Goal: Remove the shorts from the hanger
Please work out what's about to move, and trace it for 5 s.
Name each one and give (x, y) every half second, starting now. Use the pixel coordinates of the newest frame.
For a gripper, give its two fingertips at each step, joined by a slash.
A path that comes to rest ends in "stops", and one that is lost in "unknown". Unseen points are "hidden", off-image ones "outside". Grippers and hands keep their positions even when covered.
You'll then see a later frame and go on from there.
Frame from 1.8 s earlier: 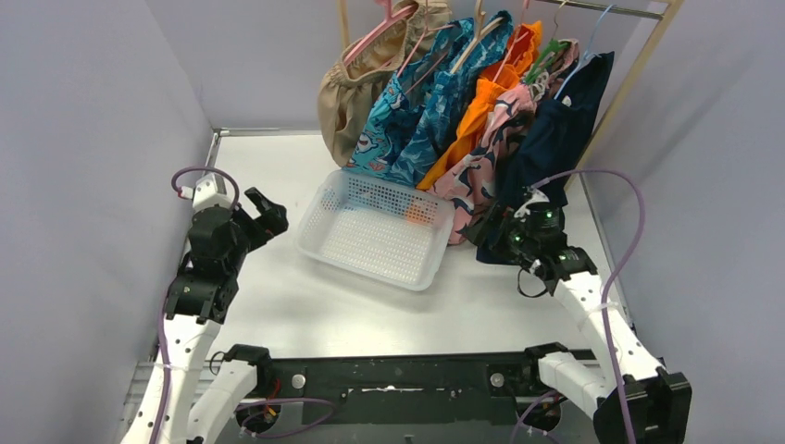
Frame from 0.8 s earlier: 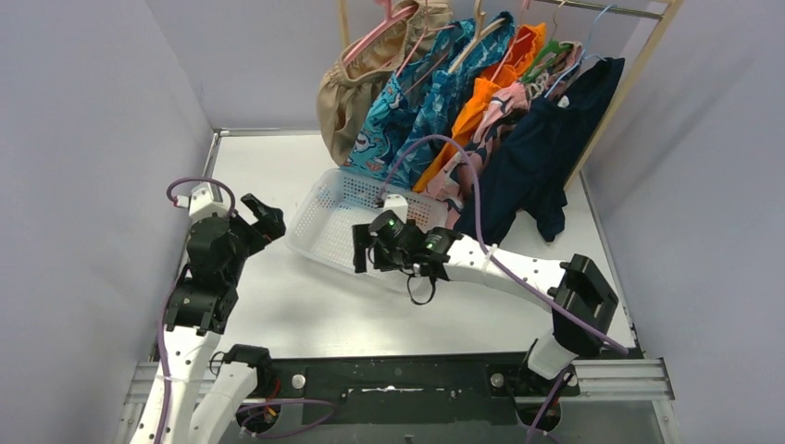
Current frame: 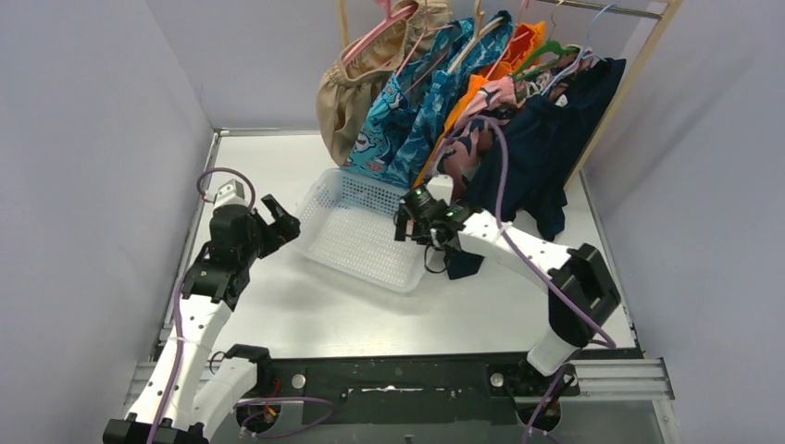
white plastic basket: (365, 229) (312, 227) (305, 227) (288, 225) (297, 231) (305, 234) (305, 234) (304, 234) (295, 228) (269, 207) (263, 199)
robot's left gripper: (265, 237)/(296, 221) (255, 242)/(286, 223) (254, 269)/(281, 246) (247, 260)/(268, 239) (223, 250)/(248, 225) (213, 243)/(241, 218) (276, 208)/(307, 196) (321, 206)/(349, 204) (366, 259)/(395, 261) (298, 252)/(326, 240) (304, 196)/(333, 184)
robot's right gripper: (405, 235)/(440, 239) (352, 257)/(387, 248) (375, 220)/(409, 217) (328, 253)/(359, 242) (358, 259)/(392, 248) (426, 244)/(465, 248) (542, 197)/(578, 223) (565, 164)/(596, 190) (553, 142)/(587, 163) (521, 150)/(557, 166) (532, 152)/(569, 170)

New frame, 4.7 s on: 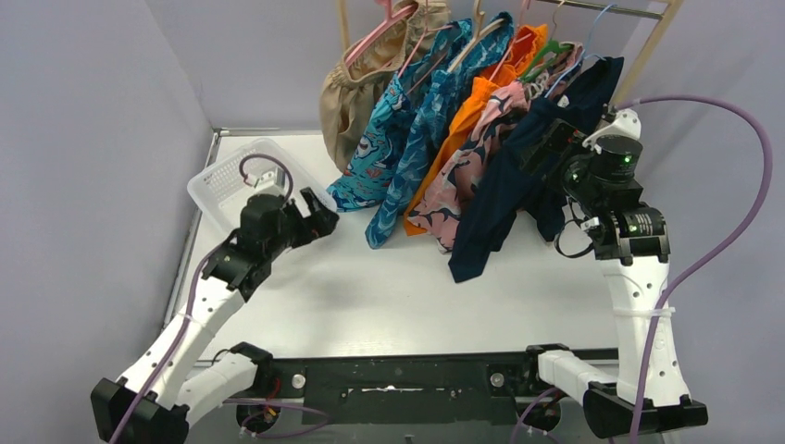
white plastic basket: (263, 199) (263, 199) (261, 209) (259, 212) (259, 212) (259, 212) (256, 215) stops
navy blue shorts: (531, 163) (531, 163) (531, 163) (531, 163) (531, 163) (531, 163) (531, 163) (531, 164) (533, 169) (537, 175) (541, 177)
robot's left gripper: (306, 225)/(335, 215) (302, 220)/(329, 207) (264, 250)/(288, 230) (253, 254)/(277, 233) (305, 201)/(332, 190) (290, 208)/(322, 200) (289, 234)/(317, 229) (288, 207)/(321, 200) stops
robot's right gripper: (526, 151)/(563, 169) (533, 153)/(570, 171) (531, 156)/(568, 174) (531, 157)/(569, 174) (532, 158)/(570, 176) (537, 160)/(574, 178) (542, 140)/(581, 160) (542, 102)/(577, 123) (543, 112)/(565, 124) (553, 119)/(563, 124) (565, 117)/(568, 118)

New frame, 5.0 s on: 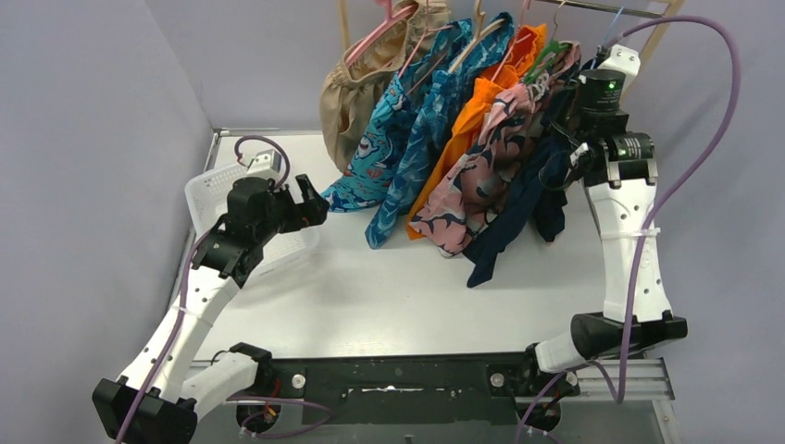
navy blue shorts: (541, 177) (542, 181) (543, 185) (544, 186) (544, 187) (546, 186) (549, 181) (553, 194) (559, 219) (527, 284) (488, 288)
light blue wire hanger: (592, 70) (595, 71) (599, 72) (599, 73) (600, 73) (605, 71) (604, 67) (606, 91) (612, 134) (531, 212) (466, 220)
robot's left gripper: (293, 209)/(326, 204) (296, 209)/(329, 203) (297, 210)/(329, 205) (296, 211)/(328, 205) (296, 211)/(328, 205) (299, 213)/(330, 206) (299, 212)/(330, 205) (300, 211)/(330, 204) (299, 209)/(330, 202) (300, 203)/(330, 197) (313, 199)/(340, 197)
robot's right gripper: (565, 117)/(568, 118) (567, 128)/(570, 129) (569, 120)/(596, 132) (584, 92)/(614, 106) (579, 96)/(580, 97) (590, 94)/(590, 94) (583, 93)/(583, 93) (589, 90)/(589, 90) (600, 137)/(600, 137) (531, 225)/(531, 225) (481, 239)/(481, 239)

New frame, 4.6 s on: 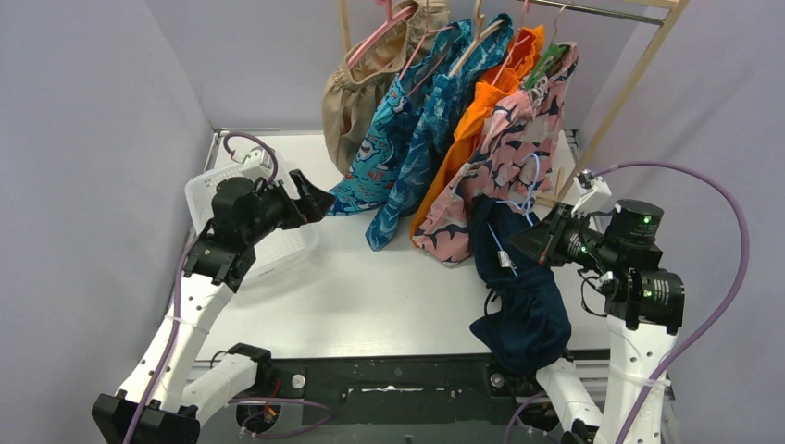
navy blue shorts: (520, 293) (477, 286) (434, 279) (431, 267) (431, 273) (430, 277) (430, 281) (423, 279) (419, 280) (414, 269) (395, 254)
light blue wire hanger: (515, 223) (449, 219) (383, 215) (382, 194) (379, 209) (379, 214) (378, 218) (374, 216) (377, 202) (380, 166) (374, 142)
robot's left gripper: (304, 202)/(333, 197) (315, 199)/(341, 199) (293, 200)/(322, 195) (297, 196)/(324, 193) (325, 207)/(344, 208) (337, 210)/(345, 210) (336, 207)/(342, 207) (307, 198)/(307, 198) (316, 207)/(316, 207) (334, 216)/(334, 216) (295, 150)/(295, 150)
robot's right gripper: (512, 237)/(512, 237) (434, 263)/(434, 263) (390, 234)/(390, 234) (397, 215)/(397, 215) (395, 222)/(395, 222) (398, 226)/(398, 226) (397, 241)/(397, 241) (393, 257)/(393, 257) (406, 246)/(406, 246) (395, 205)/(395, 205) (386, 169)/(386, 169)

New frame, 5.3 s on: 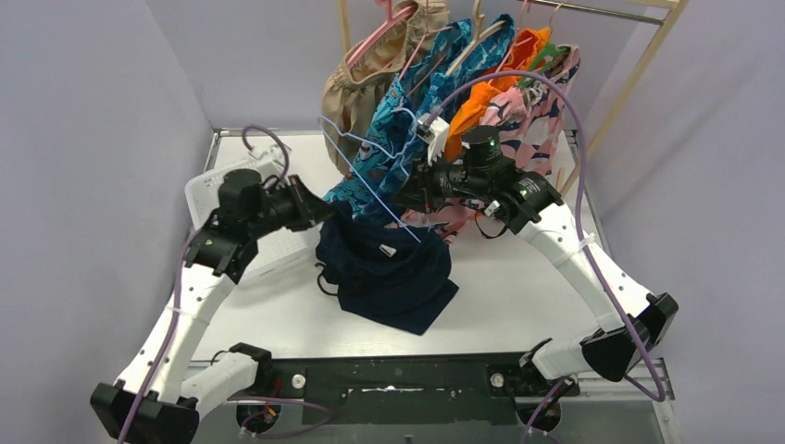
navy blue shorts: (386, 271) (402, 285) (411, 292) stops
light blue wire hanger: (379, 169) (393, 177) (391, 184) (370, 190) (355, 184) (331, 178) (323, 176) (322, 177) (352, 191) (385, 214) (454, 220)
robot's left gripper: (334, 207)/(334, 207) (360, 246)/(362, 246) (351, 225)/(370, 222) (363, 229)/(371, 218) (363, 214)/(363, 214) (333, 202)/(333, 202) (322, 203)/(322, 203) (322, 201)/(322, 201) (351, 218)/(351, 218) (356, 240)/(358, 228) (349, 249)/(355, 242)
robot's right gripper: (394, 198)/(394, 198) (421, 212)/(421, 212) (394, 223)/(394, 223) (381, 222)/(381, 222) (378, 227)/(385, 222) (412, 253)/(423, 249) (434, 259)/(434, 258) (413, 255)/(434, 248) (405, 256)/(408, 254) (421, 282)/(421, 282) (477, 303)/(477, 303)

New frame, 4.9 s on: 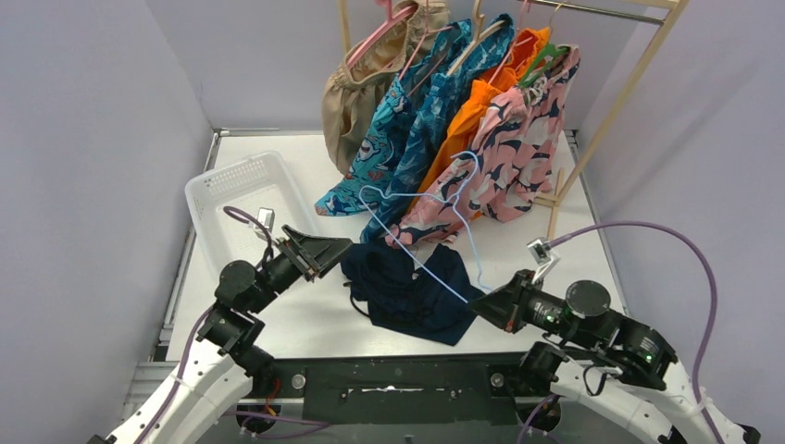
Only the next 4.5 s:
light blue wire hanger: (430, 229) (544, 183) (628, 145) (615, 129) (602, 113) (593, 99) (592, 89) (593, 83) (594, 80) (595, 76)
robot's left gripper: (348, 248)/(351, 241) (352, 246)/(361, 240) (354, 247)/(364, 240) (357, 241)/(369, 234) (359, 238)/(372, 232) (357, 232)/(370, 225) (352, 228)/(366, 221) (347, 235)/(360, 227) (345, 229)/(358, 221) (344, 228)/(357, 220)
robot's right gripper: (468, 303)/(468, 303) (544, 286)/(544, 286) (581, 249)/(581, 249) (567, 221)/(567, 221) (551, 203)/(552, 203) (559, 188)/(559, 188) (564, 184)/(564, 184) (567, 180)/(567, 180) (572, 177)/(573, 177) (572, 166)/(572, 166)

